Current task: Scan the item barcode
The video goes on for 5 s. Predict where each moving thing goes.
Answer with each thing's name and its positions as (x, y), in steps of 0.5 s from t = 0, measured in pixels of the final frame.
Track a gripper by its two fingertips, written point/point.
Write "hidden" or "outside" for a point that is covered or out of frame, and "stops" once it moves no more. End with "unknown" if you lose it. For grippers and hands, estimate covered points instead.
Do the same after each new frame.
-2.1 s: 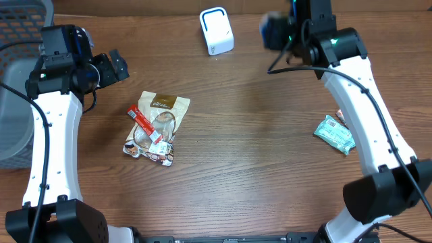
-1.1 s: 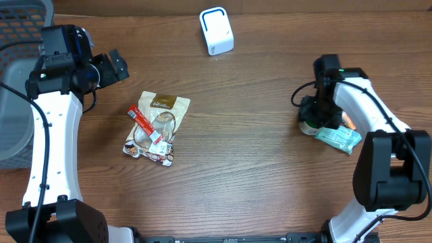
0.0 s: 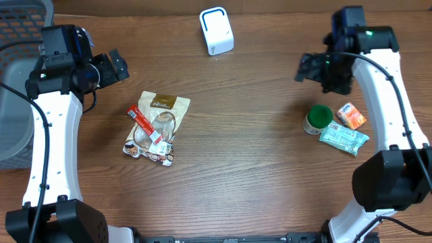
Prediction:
red stick packet: (145, 124) (145, 124) (145, 124) (145, 124) (145, 124) (145, 124) (145, 124) (150, 120) (150, 121) (158, 122) (198, 125)
robot's right gripper: (293, 79)/(323, 88) (201, 93)/(221, 88) (156, 127)/(166, 119) (151, 132)/(163, 123) (149, 139)/(160, 130) (148, 138)/(161, 128) (155, 133)/(161, 128) (161, 132)/(161, 132) (159, 134)/(164, 131) (161, 131)/(161, 131) (187, 117)/(187, 117)

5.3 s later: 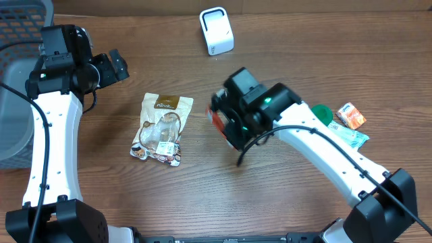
red stick packet: (221, 128) (228, 144) (231, 131) (234, 118) (242, 63) (240, 24) (232, 25) (234, 36) (236, 41) (236, 38) hidden
robot's right gripper: (229, 139)/(229, 139) (241, 151)/(241, 151) (242, 152)/(242, 152) (244, 123)/(244, 123) (255, 73)/(255, 73) (248, 37)/(248, 37) (245, 39)/(245, 39) (243, 43)/(243, 43) (244, 46)/(244, 46) (244, 50)/(244, 50) (267, 104)/(267, 104)

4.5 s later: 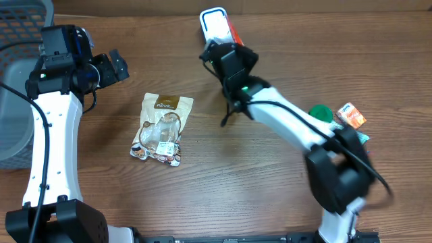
red stick packet: (236, 38) hidden (273, 107) (278, 116) stops
cream and brown snack pouch: (161, 129) (161, 129) (161, 129) (161, 129) (161, 129) (161, 129) (163, 130) (165, 131) (167, 132) (169, 133) (171, 134)
robot's left gripper: (93, 79)/(124, 65) (93, 79)/(124, 65) (93, 79)/(124, 65) (93, 79)/(124, 65) (93, 79)/(124, 65) (92, 77)/(124, 62) (122, 95)/(154, 84) (146, 102)/(146, 101) (158, 109)/(159, 109) (193, 115)/(193, 115) (155, 98)/(155, 98)
robot's right gripper: (244, 50)/(244, 50) (267, 104)/(267, 104) (278, 118)/(278, 118) (269, 116)/(284, 113) (225, 111)/(237, 111) (219, 117)/(231, 117) (236, 112)/(249, 115) (236, 113)/(249, 115) (237, 114)/(250, 117) (243, 117)/(258, 120) (243, 116)/(259, 118)

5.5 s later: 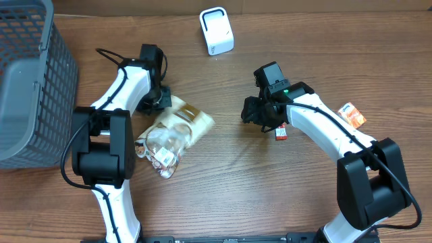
cream and brown snack pouch: (173, 134) (178, 144) (182, 151) (182, 151) (182, 151) (187, 152) (192, 153) (196, 153) (196, 153) (192, 156) (187, 157)
robot's left gripper: (161, 110)/(163, 110) (190, 124)/(193, 124) (151, 113)/(163, 112) (146, 130)/(159, 127) (147, 146)/(164, 141) (158, 152)/(174, 148) (165, 151)/(181, 148) (166, 149)/(183, 145) (160, 144)/(177, 141) (164, 152)/(179, 150) (165, 152)/(180, 151)
robot's right gripper: (243, 115)/(259, 118) (242, 116)/(260, 119) (217, 127)/(242, 127) (203, 136)/(229, 133) (203, 134)/(229, 131) (201, 134)/(229, 131) (203, 136)/(231, 134) (212, 148)/(239, 149) (210, 149)/(235, 152) (205, 153)/(231, 156) (192, 155)/(211, 158)

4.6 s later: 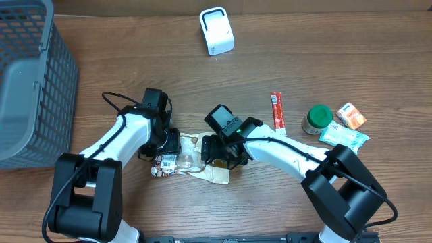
cream and brown snack pouch: (191, 157) (186, 157) (187, 152) (191, 144) (199, 136) (201, 137) (206, 136) (218, 123) (230, 110) (233, 76) (229, 26)
robot's left gripper: (165, 152)/(179, 150) (165, 152)/(180, 151) (164, 149)/(180, 148) (135, 103)/(155, 99) (86, 99)/(121, 84) (91, 104)/(125, 90) stops
robot's right gripper: (204, 155)/(229, 157) (189, 156)/(207, 158) (199, 155)/(205, 156) (198, 149)/(202, 149) (214, 139)/(217, 138) (217, 140)/(220, 139) (217, 140)/(220, 139) (221, 138)/(224, 137) (239, 121)/(244, 120) (256, 55)/(262, 54) (249, 18)/(254, 15)

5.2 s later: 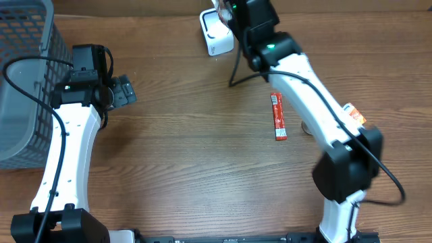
cream and brown snack pouch: (228, 7) (223, 7) (221, 12) (217, 23) (224, 23) (242, 37) (259, 93) (251, 106) (246, 107) stops
robot's right gripper: (249, 7)/(253, 4) (227, 2)/outside (225, 10)/(227, 7) (223, 29)/(226, 27) (222, 19)/(225, 16) (248, 52)/(253, 49) (270, 98)/(276, 97) (261, 98)/(291, 91) (260, 98)/(290, 91) (261, 97)/(291, 90) (287, 65)/(328, 54)

